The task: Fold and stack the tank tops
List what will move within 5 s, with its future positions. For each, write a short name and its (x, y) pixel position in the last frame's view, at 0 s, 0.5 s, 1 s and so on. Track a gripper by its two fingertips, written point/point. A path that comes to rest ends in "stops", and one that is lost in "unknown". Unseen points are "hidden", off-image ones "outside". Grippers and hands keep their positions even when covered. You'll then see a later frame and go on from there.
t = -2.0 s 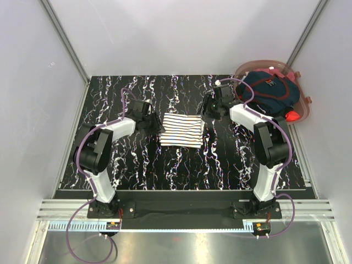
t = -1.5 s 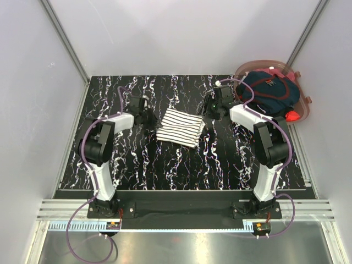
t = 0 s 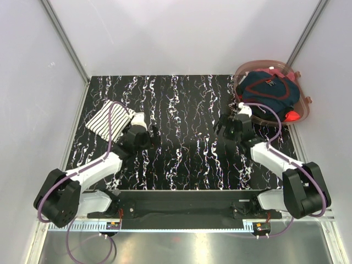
navy tank top with red trim: (268, 94) (268, 94) (268, 94) (268, 94) (268, 94) (268, 94) (268, 92) (257, 77) (206, 104) (187, 97) (181, 127)
robot's left gripper: (143, 138)/(160, 137) (148, 135)/(165, 135) (150, 134)/(168, 136) (149, 131)/(166, 132) (153, 132)/(170, 134) (155, 134)/(172, 137) (155, 134)/(172, 136) (149, 133)/(167, 134) (140, 129)/(159, 128) (135, 130)/(154, 129) (134, 130)/(153, 128)
robot's right gripper: (215, 127)/(230, 131) (217, 123)/(233, 126) (219, 120)/(235, 123) (222, 119)/(238, 123) (249, 92)/(267, 102) (253, 96)/(267, 105) (264, 98)/(264, 98) (241, 58)/(241, 58) (234, 57)/(234, 57) (192, 85)/(192, 85) (203, 94)/(217, 93)

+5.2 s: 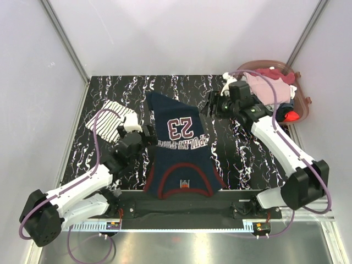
navy tank top with red trim: (180, 148) (180, 148) (180, 148) (180, 148) (172, 139) (164, 130) (166, 134) (166, 134) (165, 131) (154, 110) (137, 92)
robot's left gripper: (136, 131)/(155, 130) (152, 140)/(169, 141) (155, 162)/(168, 163) (159, 167)/(163, 167) (159, 133)/(159, 133) (141, 115)/(158, 110) (129, 146)/(144, 140) (129, 154)/(140, 148) (136, 151)/(136, 151) (126, 76)/(126, 76) (113, 6)/(113, 6)
robot's right gripper: (202, 112)/(213, 112) (201, 126)/(208, 126) (202, 139)/(211, 140) (201, 140)/(204, 141) (203, 139)/(203, 139) (172, 129)/(179, 127) (190, 125)/(197, 124) (194, 126)/(201, 126) (195, 128)/(202, 128) (190, 130)/(201, 131) (176, 127)/(187, 128)

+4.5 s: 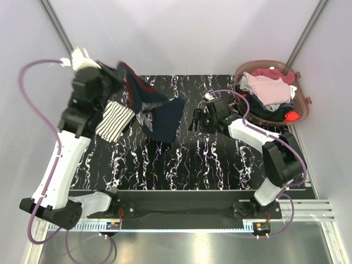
navy tank top with red trim: (153, 108) (135, 91) (139, 93) (127, 106) (133, 96) (135, 92) (125, 109) (129, 118) (140, 120) (147, 124) (152, 137)
robot's left gripper: (123, 70)/(123, 70) (115, 4)/(115, 4) outside outside outside outside outside outside (83, 42)/(83, 42) (79, 75)/(79, 75) (110, 99)/(110, 99)
robot's right gripper: (189, 130)/(201, 131) (175, 127)/(186, 127) (176, 132)/(186, 132) (173, 138)/(182, 136) (154, 149)/(164, 140) (156, 124)/(165, 121) (155, 131)/(169, 124) (139, 130)/(139, 130) (166, 144)/(166, 144) (187, 107)/(197, 111) (181, 133)/(195, 131)

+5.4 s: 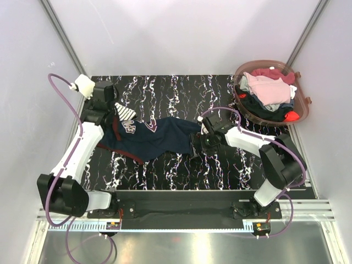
navy tank top with red trim: (151, 137) (151, 138) (159, 145) (163, 147) stops
robot's left gripper: (104, 98)/(104, 98) (99, 99)/(99, 99) (102, 104)/(102, 104) (106, 113)/(120, 99) (125, 139)/(137, 131) (133, 147)/(141, 141) (135, 152)/(140, 147) (133, 154)/(139, 149) (135, 154)/(138, 152) (136, 153)/(140, 150) (139, 151)/(142, 148)
robot's right gripper: (192, 157)/(206, 155) (191, 148)/(191, 148) (212, 119)/(212, 119) (213, 121)/(224, 127) (223, 138)/(229, 141) (225, 145)/(231, 149) stops

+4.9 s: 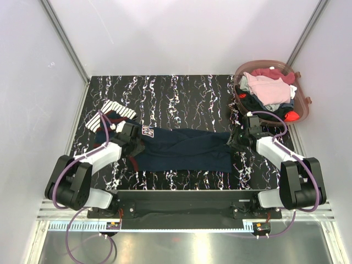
navy tank top with red trim: (163, 147) (163, 147) (163, 147) (163, 147) (164, 146) (164, 146) (164, 144) (162, 141) (161, 139) (166, 137) (172, 134)
robot's left gripper: (139, 151)/(142, 149) (140, 148)/(140, 148) (130, 137)/(130, 137) (129, 128)/(129, 128) (129, 128)/(129, 128) (129, 127)/(129, 127) (110, 58)/(110, 58) (61, 78)/(61, 78) (73, 70)/(73, 70) (132, 101)/(132, 101) (119, 86)/(132, 75)
robot's right gripper: (225, 144)/(231, 147) (225, 144)/(231, 147) (222, 144)/(229, 148) (220, 144)/(225, 147) (219, 147)/(224, 150) (220, 142)/(220, 142) (223, 56)/(223, 56) (240, 68)/(240, 68) (250, 71)/(250, 71) (226, 89)/(226, 89) (223, 76)/(232, 82)

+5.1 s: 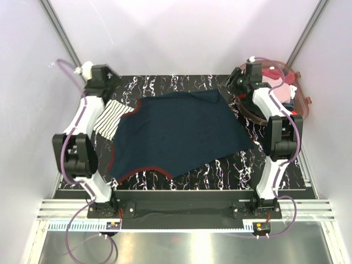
black and white striped tank top: (111, 120) (111, 118) (111, 113) (109, 108) (107, 104) stops
navy tank top with red trim: (174, 134) (174, 134) (174, 134) (174, 134) (174, 134) (174, 134) (184, 140) stops
robot's left gripper: (106, 94)/(118, 80) (105, 124)/(111, 115) (102, 115)/(107, 106) (92, 104)/(97, 95) (86, 84)/(94, 70) (101, 112)/(112, 97) (108, 124)/(118, 111) (110, 129)/(120, 118) (116, 137)/(125, 126) (119, 138)/(127, 128) (130, 139)/(138, 134)
robot's right gripper: (221, 85)/(227, 89) (205, 112)/(206, 112) (207, 123)/(208, 123) (208, 124)/(211, 125) (230, 132)/(236, 136) (235, 138)/(239, 140) (247, 153)/(249, 155) (254, 149)/(256, 153) (212, 120)/(220, 124) (189, 134)/(195, 135) (188, 134)/(192, 135)

